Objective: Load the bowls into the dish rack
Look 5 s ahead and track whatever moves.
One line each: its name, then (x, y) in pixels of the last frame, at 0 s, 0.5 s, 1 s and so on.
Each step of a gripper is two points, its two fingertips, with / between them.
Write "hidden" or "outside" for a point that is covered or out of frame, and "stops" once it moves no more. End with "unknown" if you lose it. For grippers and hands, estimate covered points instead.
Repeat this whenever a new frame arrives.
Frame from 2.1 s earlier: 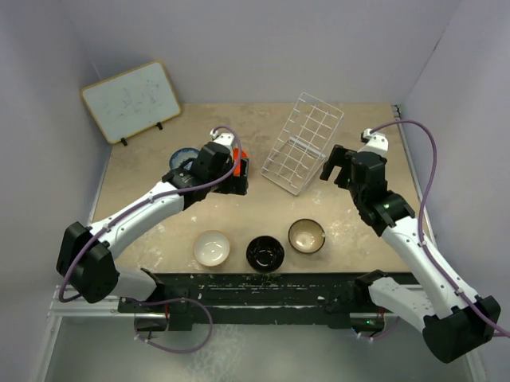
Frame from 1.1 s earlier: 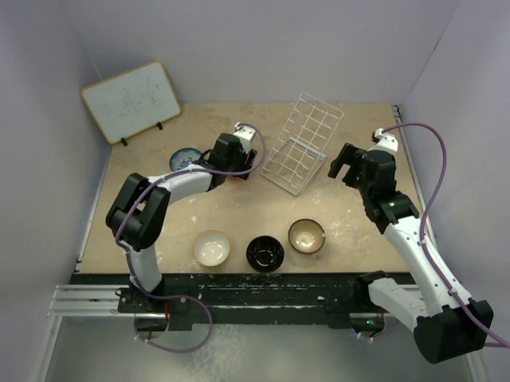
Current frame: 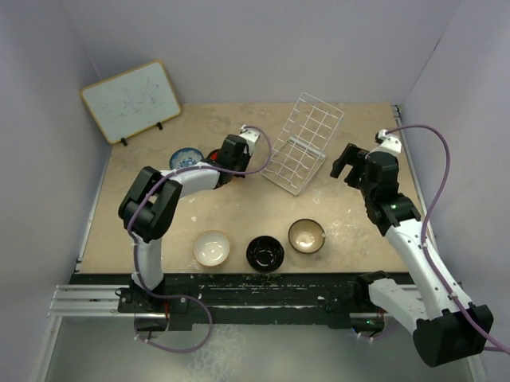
orange bowl: (227, 163) (227, 163) (248, 172) (244, 162) (233, 157) (228, 162) (225, 167) (228, 170) (242, 164) (255, 151) (262, 150)
white wire dish rack: (303, 144) (303, 144) (303, 144) (303, 144) (303, 144) (302, 144) (296, 140) (288, 136) stops
robot's left gripper: (241, 166)/(242, 167) (247, 161)/(247, 162) (254, 164)/(255, 164) (251, 152)/(251, 152) (237, 152)/(237, 152) (231, 156)/(232, 156) (230, 162)/(230, 162) (231, 164)/(231, 164) (244, 161)/(244, 161) (256, 144)/(257, 144) (262, 140)/(262, 140)
robot's right gripper: (335, 162)/(363, 171) (336, 164)/(364, 173) (334, 163)/(361, 172) (329, 173)/(355, 183) (319, 179)/(345, 187) (314, 180)/(338, 188) (297, 173)/(320, 181) (285, 172)/(309, 179) (299, 163)/(325, 171) (311, 167)/(338, 174) (316, 169)/(343, 176)

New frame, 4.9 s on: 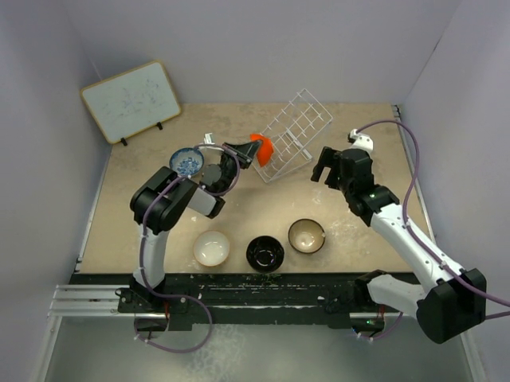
orange bowl: (261, 150) (265, 152) (267, 151) (272, 154) (275, 152) (278, 144) (286, 139) (284, 145) stops
white wire dish rack: (291, 136) (294, 134) (298, 133) (304, 130) stops
robot's left gripper: (261, 140)/(261, 140) (265, 143)/(265, 143) (265, 142)/(265, 142) (268, 144)/(268, 144) (269, 143)/(269, 143) (272, 129)/(272, 129) (279, 128)/(279, 127) (277, 134)/(277, 134) (276, 136)/(275, 135) (276, 146)/(272, 140) (278, 153)/(267, 137)

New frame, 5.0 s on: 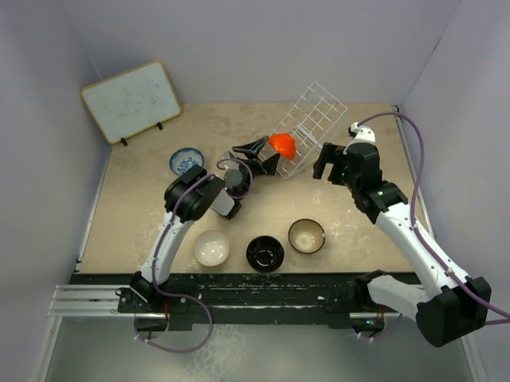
blue and white patterned bowl: (186, 162) (186, 162) (186, 162) (186, 162) (186, 162) (186, 162) (185, 162) (188, 160) (211, 144) (237, 119) (268, 118)
robot's left gripper: (278, 153)/(267, 137) (268, 150)/(259, 134) (256, 140)/(252, 126) (211, 126)/(229, 118) (194, 158)/(211, 156) (196, 162)/(208, 162) (199, 165)/(204, 165) (200, 162)/(200, 162) (224, 142)/(224, 142) (239, 110)/(239, 110) (268, 113)/(268, 113)
robot's right gripper: (315, 165)/(343, 169) (315, 164)/(343, 168) (317, 156)/(346, 160) (314, 159)/(342, 161) (313, 159)/(341, 162) (312, 159)/(339, 161) (311, 162)/(339, 164) (313, 161)/(341, 163) (316, 158)/(345, 161) (321, 154)/(351, 156) (330, 157)/(361, 159)

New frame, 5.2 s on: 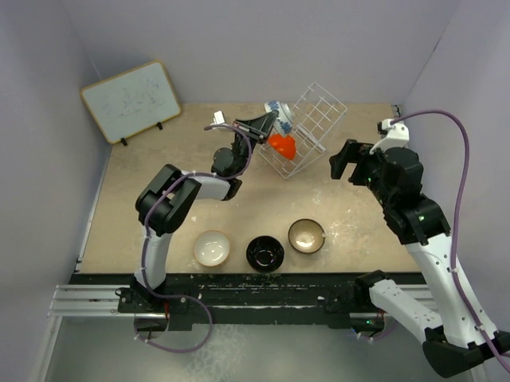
blue and white patterned bowl: (279, 118) (288, 119) (292, 126) (292, 128) (291, 130) (291, 132) stops
robot's left gripper: (276, 111)/(276, 111) (285, 112)/(285, 112) (289, 120)/(289, 119) (289, 120)/(289, 120) (287, 121)/(287, 121) (286, 125)/(286, 125) (286, 125)/(285, 124) (285, 131)/(284, 127) (285, 132)/(283, 124) (280, 135)/(277, 119) (269, 139)/(270, 121)
robot's right gripper: (332, 158)/(363, 160) (333, 162)/(364, 164) (332, 164)/(364, 164) (331, 165)/(362, 165) (330, 165)/(361, 165) (330, 165)/(361, 165) stops

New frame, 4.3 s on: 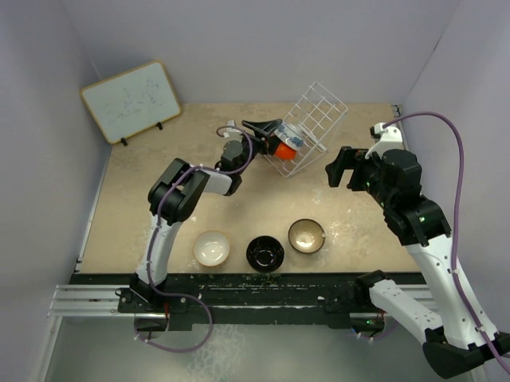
tan bowl with black interior: (265, 254) (265, 254) (265, 254) (265, 254) (265, 254) (265, 254) (265, 254) (265, 254) (264, 251) (261, 246) (256, 244)
robot's left gripper: (282, 134)/(280, 121) (276, 135)/(275, 118) (262, 136)/(264, 119) (249, 153)/(255, 143) (253, 169)/(269, 172) (272, 228)/(286, 243) (279, 250)/(289, 263) (281, 257)/(287, 264) (281, 263)/(283, 265) (272, 255)/(276, 259) (269, 254)/(270, 254)
robot's right gripper: (327, 166)/(358, 165) (326, 166)/(357, 166) (326, 167)/(356, 166) (324, 166)/(355, 166) (324, 164)/(354, 164) (332, 142)/(364, 144) (335, 144)/(367, 146) (335, 147)/(367, 148) (336, 148)/(368, 149) stops

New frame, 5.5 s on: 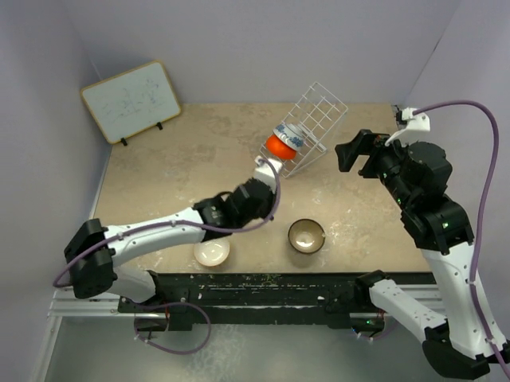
tan bowl with black interior: (244, 205) (265, 159) (286, 114) (297, 93) (297, 100) (298, 108) (302, 117) (302, 120) stops
robot's left gripper: (277, 200)/(277, 200) (290, 113)/(291, 113) (295, 98)/(296, 98) (294, 87)/(294, 87) (294, 96)/(294, 96) (294, 101)/(294, 101) (300, 110)/(299, 110) (299, 110)/(299, 110) (297, 114)/(297, 114) (297, 113)/(297, 112) (298, 111)/(298, 108)
robot's right gripper: (338, 145)/(370, 146) (331, 137)/(363, 136) (331, 139)/(363, 139) (329, 139)/(362, 139) (329, 139)/(362, 138) (328, 142)/(361, 141) (329, 145)/(361, 144) stops

